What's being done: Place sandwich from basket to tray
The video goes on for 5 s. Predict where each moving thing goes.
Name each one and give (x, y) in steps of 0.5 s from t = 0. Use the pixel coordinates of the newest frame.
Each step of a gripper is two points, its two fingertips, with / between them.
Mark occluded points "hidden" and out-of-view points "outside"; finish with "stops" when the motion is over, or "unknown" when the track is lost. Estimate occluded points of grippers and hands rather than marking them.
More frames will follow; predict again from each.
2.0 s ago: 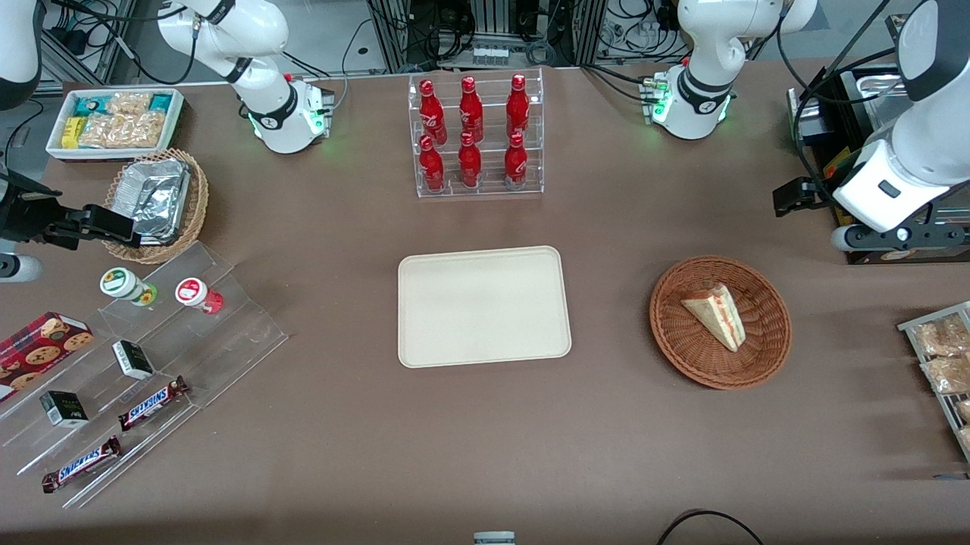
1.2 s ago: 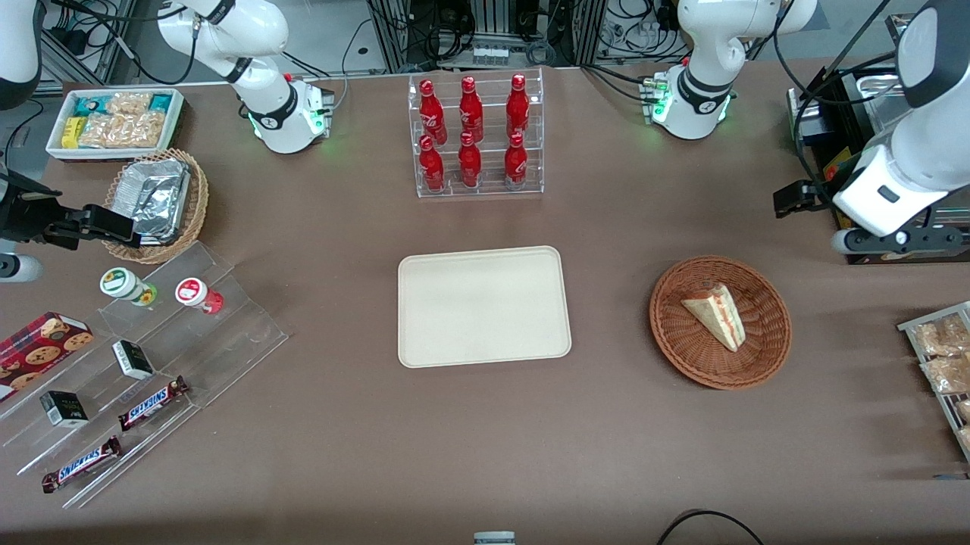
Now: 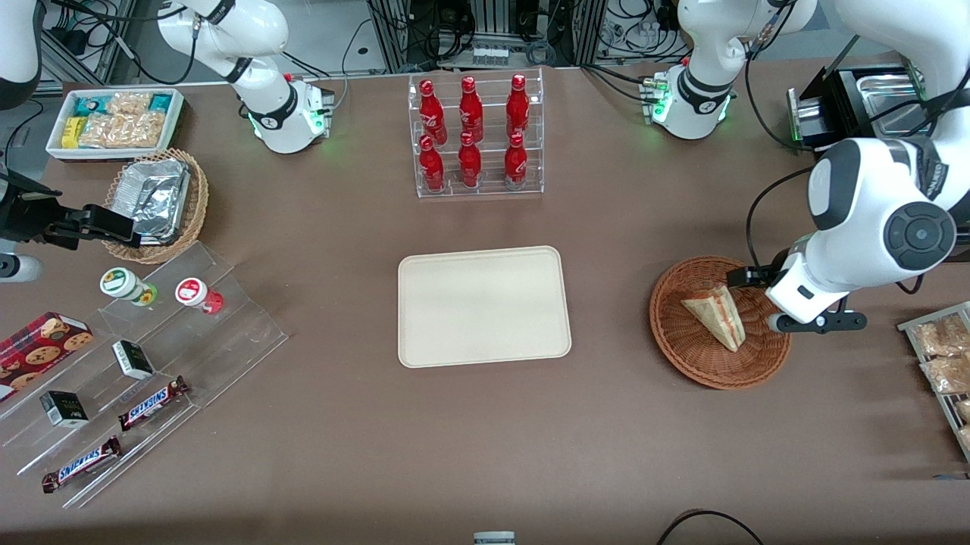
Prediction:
triangular sandwich: (717, 315) (717, 315) (717, 315) (717, 315) (717, 315) (717, 315) (720, 314) (716, 316) (674, 314) (603, 305) (532, 296)
gripper: (735, 284)/(784, 281) (727, 299)/(769, 280) (717, 306)/(753, 283) (710, 310)/(743, 286) (706, 309)/(737, 286) (713, 304)/(723, 296) (716, 301)/(721, 297) (718, 301)/(722, 299) (675, 296)/(679, 294) (586, 279)/(590, 278) (524, 269)/(529, 269)

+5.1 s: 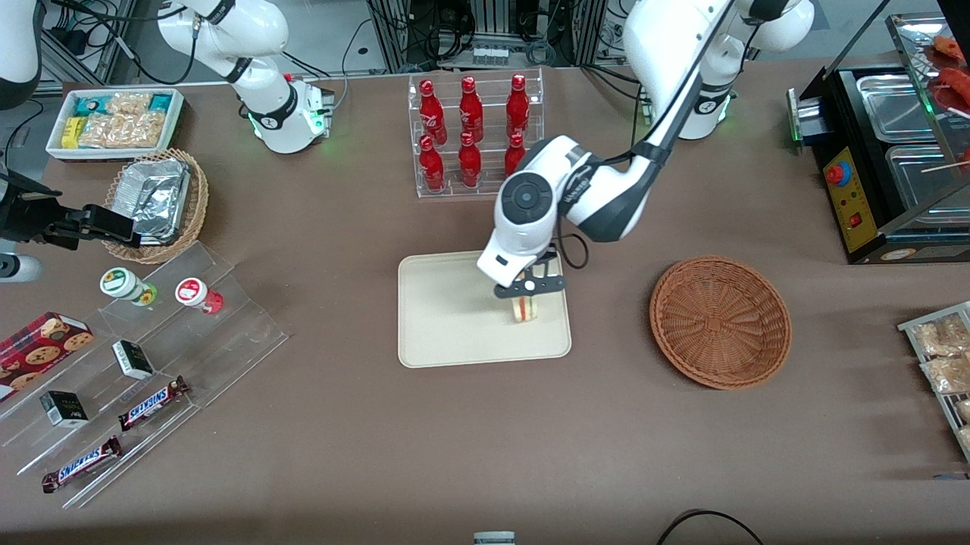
triangular sandwich: (523, 295) (508, 298) (492, 301) stops
gripper: (520, 268)/(524, 267) (499, 272)/(503, 271) (488, 282)/(492, 281) (485, 283)/(489, 282) (477, 286)/(497, 282) (464, 286)/(504, 276) (471, 277)/(515, 269) (549, 289)/(599, 294) (667, 303)/(721, 313) (720, 284)/(778, 291) (755, 243)/(814, 250)

